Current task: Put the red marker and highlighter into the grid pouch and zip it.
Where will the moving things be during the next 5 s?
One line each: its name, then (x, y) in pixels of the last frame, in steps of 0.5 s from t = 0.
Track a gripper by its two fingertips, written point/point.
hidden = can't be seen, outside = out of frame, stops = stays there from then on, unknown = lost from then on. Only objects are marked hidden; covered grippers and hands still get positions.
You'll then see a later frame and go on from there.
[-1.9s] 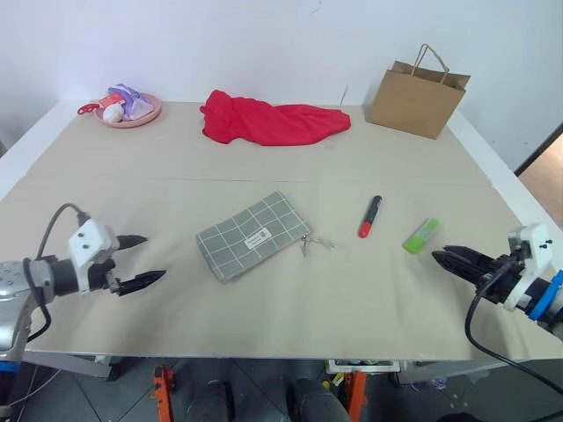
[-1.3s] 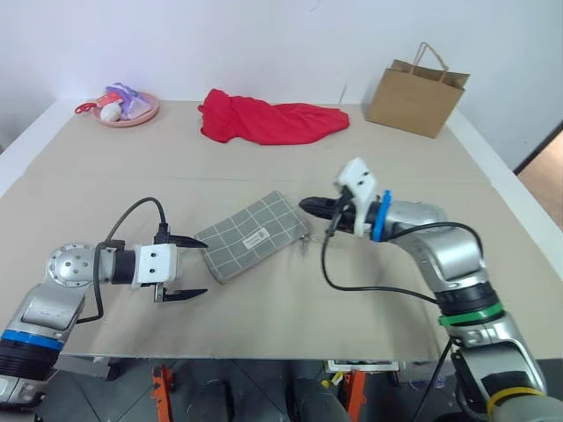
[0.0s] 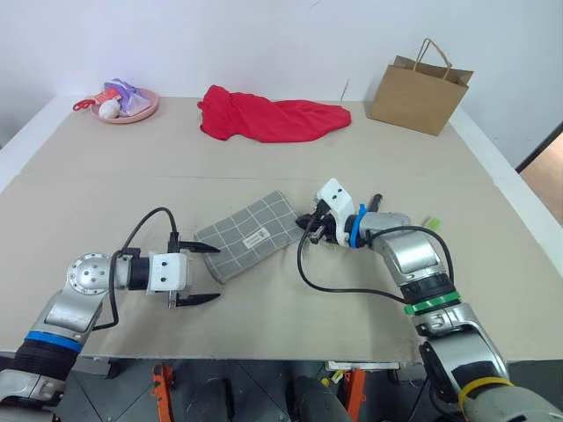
gray grid pouch: (252, 236) (252, 236) (252, 236) (252, 234) (252, 230) (254, 223) (257, 220) (261, 219) (266, 216) (261, 212) (261, 213)
left gripper: (221, 251)/(221, 295) (232, 243)/(231, 284) (246, 235)/(243, 275) (251, 243)/(249, 268) (250, 248)/(249, 253) (252, 239)/(251, 245) (256, 235)/(255, 240) (259, 235)/(258, 241) (263, 235)/(262, 241) stops
right gripper: (295, 222)/(297, 219) (292, 227)/(295, 224) (292, 229)/(295, 227) (292, 229)/(295, 227) (297, 217)/(306, 210) (309, 206)/(328, 191) (308, 222)/(327, 206) (299, 226)/(313, 214) (309, 210)/(313, 207) (292, 215)/(296, 212) (292, 218)/(295, 214)

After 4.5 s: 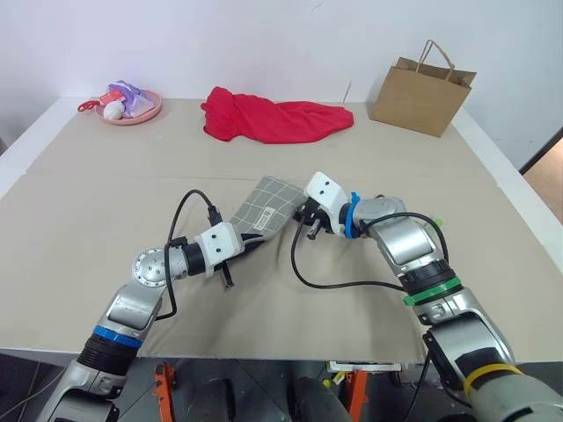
gray grid pouch: (261, 212) (261, 213) (262, 215) (265, 216) (268, 216) (269, 220) (271, 226) (270, 220) (267, 216) stops
left gripper: (264, 236)/(263, 241) (265, 236)/(264, 242) (266, 238)/(266, 243) (267, 238)/(267, 243) (266, 240)/(266, 245) (268, 239)/(268, 245) (270, 237)/(270, 244) (267, 237)/(267, 242) (262, 224)/(263, 229) (251, 206)/(253, 212) (253, 210)/(257, 215)
right gripper: (292, 215)/(296, 212) (292, 218)/(295, 214) (293, 223)/(296, 219) (293, 228)/(296, 225) (286, 239)/(288, 235) (290, 244)/(293, 240) (303, 245)/(305, 242) (291, 260)/(301, 240) (331, 252)/(344, 225) (420, 216)/(442, 216) (414, 235)/(439, 235)

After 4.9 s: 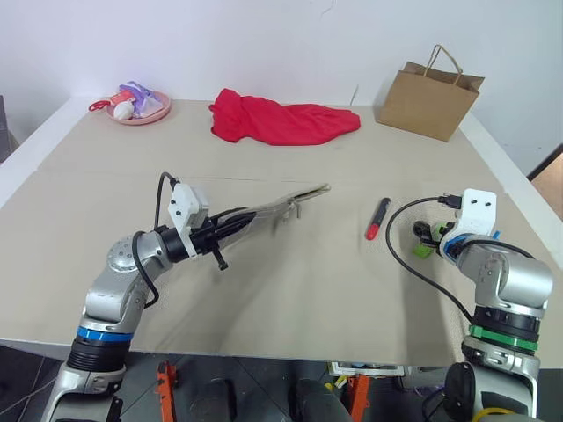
gray grid pouch: (266, 212) (265, 219) (265, 219) (269, 220) (275, 223) stops
green highlighter: (432, 239) (428, 242) (438, 229) (400, 185) (370, 221) (362, 221) (355, 222) (353, 222) (357, 217) (348, 222) (346, 221)
left gripper: (253, 208)/(257, 214) (252, 215)/(256, 221) (252, 215)/(256, 221) (257, 218)/(261, 223) (263, 222)/(266, 227) (265, 223)/(268, 228) (267, 223)/(270, 229) (267, 225)/(271, 231) (268, 228)/(272, 233) (268, 231)/(271, 237) (269, 234)/(273, 240)
right gripper: (416, 231)/(441, 231) (404, 249)/(431, 249) (426, 245)/(443, 244) (409, 207)/(420, 195) (388, 236)/(392, 218) (380, 236)/(385, 217) (374, 236)/(379, 217) (371, 237)/(377, 218) (375, 232)/(381, 214) (366, 236)/(371, 219) (362, 235)/(368, 219)

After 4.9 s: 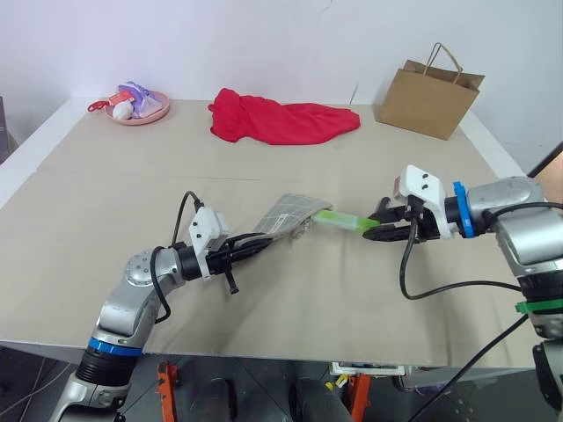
gray grid pouch: (278, 222) (279, 224) (279, 228) (282, 209) (273, 232) (272, 233) (263, 232) (272, 231) (284, 228) (288, 226) (289, 226)
green highlighter: (346, 221) (346, 221) (332, 231) (310, 225) (296, 235) (294, 237) (281, 236) (293, 231) (305, 222) (310, 218) (311, 219)
left gripper: (269, 234)/(273, 239) (271, 235)/(274, 241) (271, 237)/(274, 243) (273, 239)/(276, 246) (274, 243)/(278, 249) (276, 244)/(280, 251) (275, 244)/(279, 251) (278, 239)/(281, 246) (276, 229)/(280, 235) (274, 223)/(277, 229) (274, 225)/(277, 231)
right gripper: (362, 235)/(368, 218) (362, 236)/(368, 222) (348, 245)/(352, 229) (320, 246)/(327, 228) (312, 248)/(314, 232) (308, 253)/(313, 235) (296, 253)/(300, 235) (294, 253)/(306, 228) (334, 224)/(346, 193) (381, 175)/(411, 164) (362, 218)/(381, 217)

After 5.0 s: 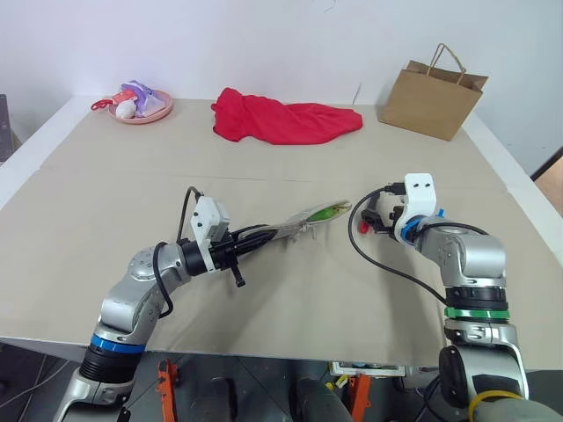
gray grid pouch: (289, 226) (285, 230) (285, 232) (289, 232) (287, 231) (286, 230) (286, 229) (285, 229) (284, 229) (272, 237) (274, 228)
red and black marker: (369, 213) (366, 212) (369, 210) (376, 194) (390, 213) (383, 215) (377, 217) (370, 215) (361, 218) (314, 234) (314, 221)
green highlighter: (311, 219) (308, 223) (309, 225) (311, 227) (308, 227) (307, 226) (306, 224) (305, 223) (304, 223) (293, 241) (297, 225)
left gripper: (274, 225)/(277, 231) (273, 231)/(275, 237) stops
right gripper: (362, 218)/(381, 217) (354, 224)/(369, 226) (363, 223)/(377, 222) (376, 209)/(390, 203) (397, 224)/(400, 209) (391, 225)/(394, 210) (385, 227)/(387, 212) (379, 224)/(381, 210) (371, 227)/(372, 213) (314, 241)/(319, 230) (322, 229)/(325, 216)

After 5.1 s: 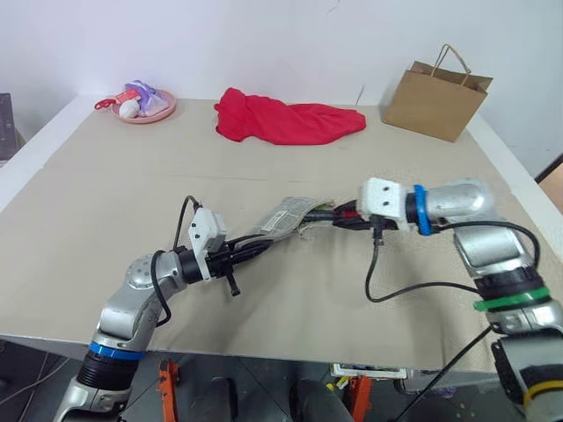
gray grid pouch: (276, 224) (275, 232) (264, 219) (258, 218) (255, 217) (263, 217) (264, 220) (275, 215) (286, 228) stops
red and black marker: (319, 215) (304, 236) (283, 229) (280, 222) (272, 224) (286, 220) (283, 223) (292, 218) (296, 227) (295, 230) (300, 223)
green highlighter: (300, 218) (295, 231) (287, 222) (278, 219) (272, 218) (283, 217) (285, 215) (298, 207) (306, 221) (308, 221) (309, 217)
right gripper: (332, 223)/(333, 209) (315, 247)/(308, 233) (293, 242)/(294, 226) (292, 227)/(290, 214) (281, 231)/(282, 216) (294, 225)/(295, 210) (292, 229)/(292, 209) (304, 218)/(310, 178) (349, 217)/(360, 182) (287, 257)/(304, 233) (281, 253)/(300, 232)

